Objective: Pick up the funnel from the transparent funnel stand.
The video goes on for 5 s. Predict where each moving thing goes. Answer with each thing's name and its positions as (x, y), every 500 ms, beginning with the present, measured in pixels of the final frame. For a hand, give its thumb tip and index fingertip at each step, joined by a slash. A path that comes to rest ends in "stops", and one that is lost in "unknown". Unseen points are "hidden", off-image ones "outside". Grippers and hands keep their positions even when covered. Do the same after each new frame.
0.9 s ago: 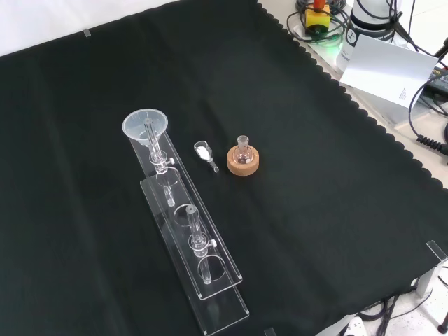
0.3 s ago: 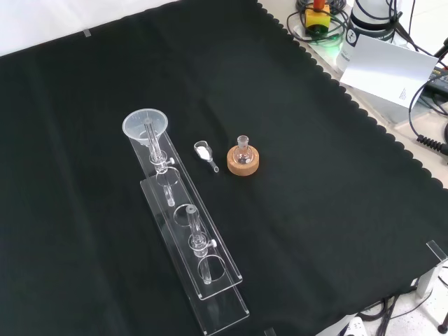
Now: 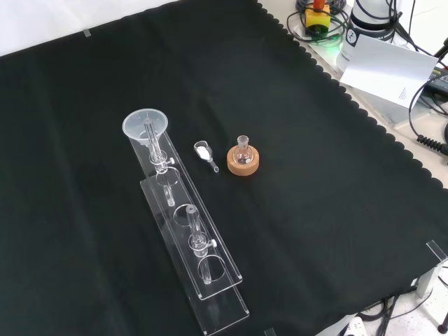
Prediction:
white five-fingered robot hand: outside outside outside (171, 27)/(119, 17) (173, 56)/(110, 49) (174, 89)/(108, 92) (182, 106)/(114, 114) (185, 114)/(115, 124) (184, 118)/(114, 128) (181, 123)/(113, 134) (180, 126)/(111, 139)

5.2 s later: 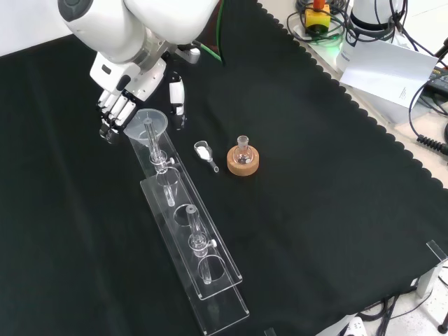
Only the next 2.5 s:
translucent plastic funnel: (146, 127) (146, 127) (146, 122) (146, 116) (148, 107) (153, 89)
white five-fingered robot hand: (179, 127)/(111, 141) (178, 130)/(110, 144) (176, 125)/(111, 137) (174, 121)/(111, 130) (173, 113)/(113, 120) (178, 96)/(116, 100)

